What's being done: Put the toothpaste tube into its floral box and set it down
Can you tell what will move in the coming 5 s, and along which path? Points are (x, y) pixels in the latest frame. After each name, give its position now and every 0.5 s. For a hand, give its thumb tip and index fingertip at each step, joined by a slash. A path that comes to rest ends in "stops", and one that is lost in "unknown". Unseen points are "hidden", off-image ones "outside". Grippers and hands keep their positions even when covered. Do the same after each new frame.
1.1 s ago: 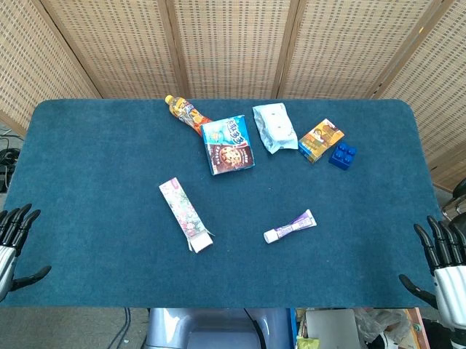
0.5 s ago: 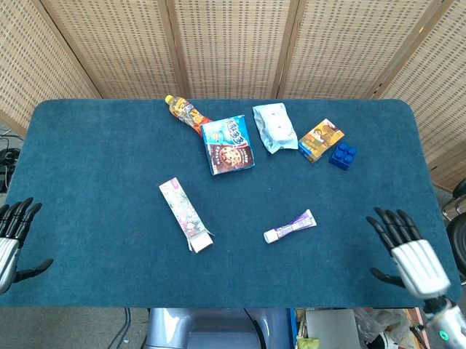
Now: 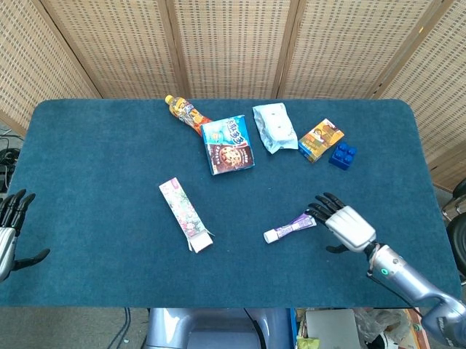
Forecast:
purple and white toothpaste tube: (291, 226) (291, 226) (292, 228) (298, 229) (309, 221) (327, 215) (337, 213) (343, 212) (349, 206) (366, 187) (352, 169)
floral toothpaste box: (185, 214) (185, 214) (185, 214) (185, 214) (185, 214) (185, 214) (185, 214) (182, 216) (196, 200) (207, 191) (246, 196)
left robot hand: (49, 250)/(35, 194) (50, 247)/(35, 192) (48, 244)/(32, 189) (56, 239)/(48, 186) (78, 228)/(90, 180) (129, 213)/(164, 188) (168, 215)/(203, 201) (181, 220)/(203, 210) (196, 212)/(208, 188) (208, 205)/(212, 173) (245, 211)/(250, 178)
right robot hand: (326, 248)/(306, 211) (308, 245)/(289, 216) (298, 239)/(284, 217) (302, 235)/(292, 217) (315, 228)/(307, 209) (331, 221)/(327, 203) (340, 219)/(337, 200) (345, 218)/(343, 200) (352, 213)/(350, 195) (370, 195)/(367, 177) (354, 180)/(343, 160)

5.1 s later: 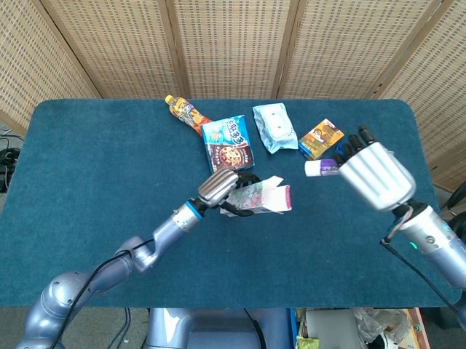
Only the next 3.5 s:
purple and white toothpaste tube: (348, 165) (330, 172) (328, 178) hidden hidden hidden hidden hidden
floral toothpaste box: (255, 198) (267, 191) (276, 190) (281, 191) (275, 189) (238, 188) (206, 206) (207, 213)
left robot hand: (253, 213)/(259, 180) (268, 205)/(273, 171) (279, 205)/(284, 171) (284, 205)/(288, 171) (278, 202)/(280, 169) (237, 201)/(247, 170) (200, 217)/(216, 189) (203, 226)/(226, 191)
right robot hand: (349, 177)/(336, 156) (322, 181)/(308, 169) (315, 187)/(302, 178) (328, 181)/(291, 165) (354, 171)/(292, 138) (379, 181)/(351, 126) (383, 212)/(377, 161) (387, 219)/(384, 169)

